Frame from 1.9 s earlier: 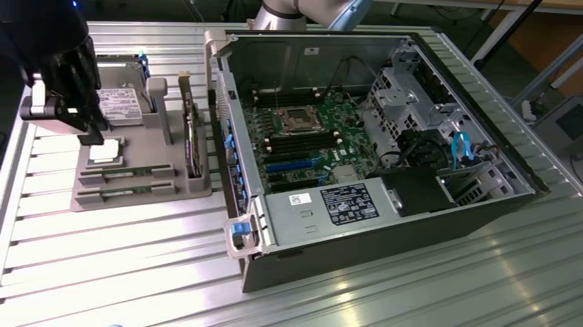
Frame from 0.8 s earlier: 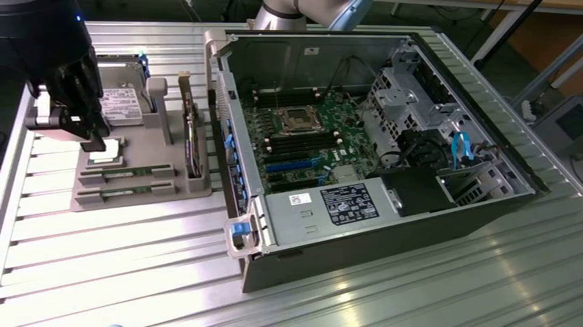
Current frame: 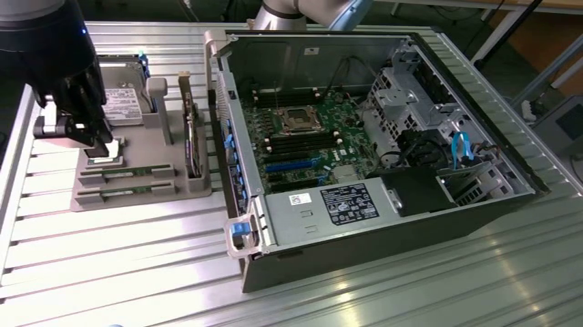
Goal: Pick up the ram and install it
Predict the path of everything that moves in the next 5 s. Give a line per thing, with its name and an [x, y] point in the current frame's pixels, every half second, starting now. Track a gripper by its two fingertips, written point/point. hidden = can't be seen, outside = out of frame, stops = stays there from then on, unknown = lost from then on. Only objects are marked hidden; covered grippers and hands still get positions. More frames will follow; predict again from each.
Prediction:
black robot gripper: [97, 157]/[101, 144] [100, 161]/[103, 148] [102, 165]/[105, 152] [105, 168]/[107, 155] [107, 171]/[110, 159] [109, 175]/[112, 163] [112, 179]/[115, 167] [116, 183]/[118, 172] [121, 188]/[123, 177] [123, 190]/[125, 179] [125, 192]/[127, 181]

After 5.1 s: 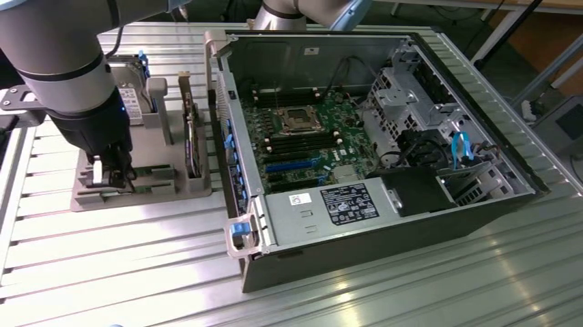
green RAM stick: [125, 192] [125, 192] [125, 191] [125, 191] [125, 191] [123, 188] [122, 185] [120, 182] [118, 179] [116, 176] [114, 173]
black robot gripper: [126, 193]/[128, 182] [127, 195]/[129, 184] [128, 193]/[129, 187] [128, 192]/[128, 188] [128, 192]/[128, 188] [126, 189]/[127, 185] [124, 186]/[125, 182] [122, 183]/[123, 179] [120, 180]/[121, 176] [119, 177]/[120, 173] [117, 174]/[118, 170]

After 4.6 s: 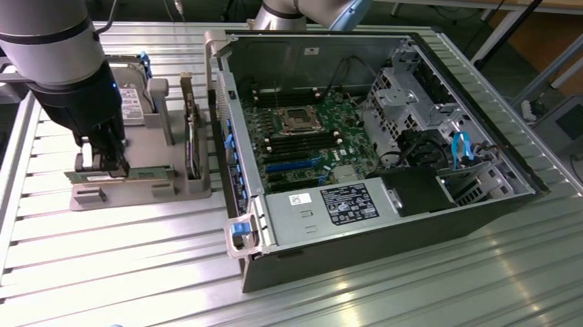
green RAM stick: [116, 175] [114, 173] [112, 170] [110, 167] [107, 164] [105, 159] [102, 154] [98, 149] [96, 144] [92, 138] [87, 131]
black robot gripper: [118, 176]/[119, 173] [117, 173]/[118, 170] [115, 171]/[116, 167] [113, 168]/[114, 164] [111, 164]/[112, 161] [108, 160]/[109, 156] [105, 155]/[106, 152] [101, 150]/[102, 146] [98, 145]/[99, 142] [95, 139]/[96, 135] [91, 132]/[92, 128]

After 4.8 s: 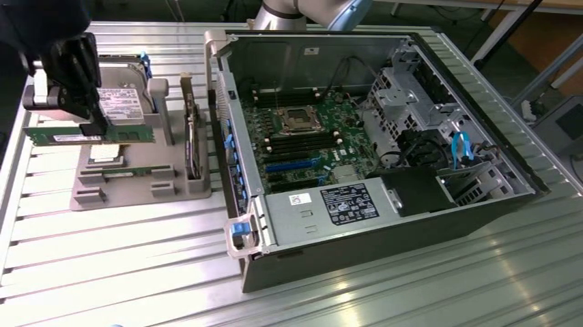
green RAM stick: [89, 134] [83, 126] [77, 117] [72, 109] [67, 101] [62, 93] [57, 85] [53, 78] [48, 70] [44, 63] [57, 56]
black robot gripper: [93, 135]/[94, 132] [88, 126]/[89, 122] [82, 116]/[83, 113] [77, 108]/[78, 104] [72, 100]/[74, 96] [68, 91]/[69, 88] [63, 83]/[65, 80] [59, 76]/[60, 72] [54, 68]/[56, 64] [50, 60]/[52, 56] [64, 54]/[66, 50]

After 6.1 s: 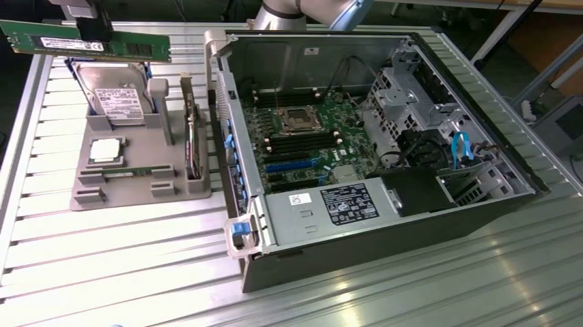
green RAM stick: [87, 42] [106, 49] [126, 57] [161, 67] [210, 77] [236, 81] [274, 83] [282, 81] [287, 75] [294, 74] [305, 72]
black robot gripper: [95, 40]/[97, 37] [115, 48]/[117, 46] [135, 57]/[137, 54] [170, 68]/[171, 65] [218, 78]/[219, 75] [245, 81]/[246, 79] [283, 84]/[283, 81] [291, 81]/[291, 78] [295, 75]/[295, 73] [302, 74]/[302, 71] [314, 73]/[314, 71]

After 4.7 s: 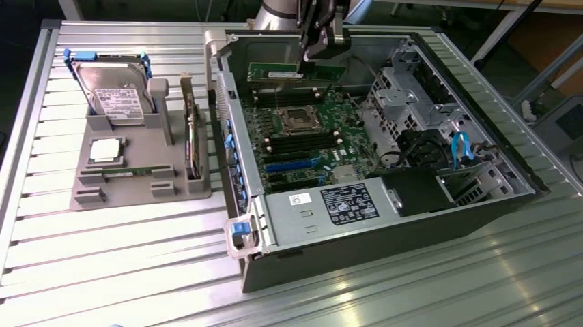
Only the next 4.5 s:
green RAM stick: [297, 74] [309, 72] [316, 72] [322, 72] [329, 72] [345, 71] [358, 70] [366, 70] stops
black robot gripper: [305, 74]/[305, 71] [317, 73]/[317, 70] [324, 73]/[324, 70] [331, 73]/[331, 70] [338, 73]/[338, 70] [353, 72]/[353, 69] [367, 72]/[366, 69] [375, 72]/[374, 69] stops

